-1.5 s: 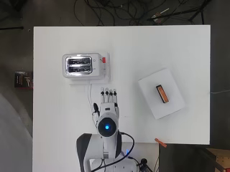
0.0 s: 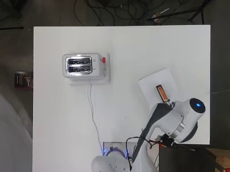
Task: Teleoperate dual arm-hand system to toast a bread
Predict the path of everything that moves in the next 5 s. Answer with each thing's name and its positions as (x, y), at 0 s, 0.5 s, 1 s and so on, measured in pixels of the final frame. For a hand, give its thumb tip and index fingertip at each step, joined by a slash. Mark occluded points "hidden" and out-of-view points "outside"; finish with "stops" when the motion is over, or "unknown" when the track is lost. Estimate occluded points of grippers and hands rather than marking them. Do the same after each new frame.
white five-fingered robot hand: (161, 109)/(168, 100) (168, 113)/(175, 104) (175, 116)/(183, 107) (178, 114)/(186, 105) (160, 89)/(168, 81) (148, 85)/(155, 77) (144, 84)/(150, 77) (142, 95)/(151, 88) (149, 96)/(157, 89) (154, 100)/(161, 93) (157, 105)/(164, 98)

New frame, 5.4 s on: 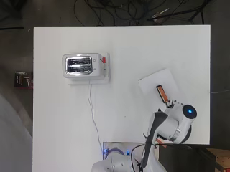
slice of bread: (163, 94) (163, 94) hidden hidden (150, 84) (111, 71) hidden hidden (80, 60) (79, 61) (79, 61)
white five-fingered robot hand: (159, 109)/(167, 102) (156, 99)/(167, 89) (157, 94)/(165, 85) (159, 95)/(165, 91) (147, 87)/(152, 83) (101, 70)/(102, 63) (74, 60)/(75, 53) (78, 64)/(78, 56) (78, 64)/(78, 55) (77, 65)/(78, 52) (80, 64)/(83, 50)

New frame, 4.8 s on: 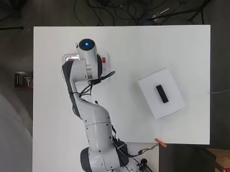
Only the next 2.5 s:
white five-fingered robot hand: (76, 65)/(77, 50) (86, 63)/(91, 50) (96, 61)/(106, 49) (104, 61)/(116, 52) (102, 57)/(114, 47) (89, 60)/(98, 45)

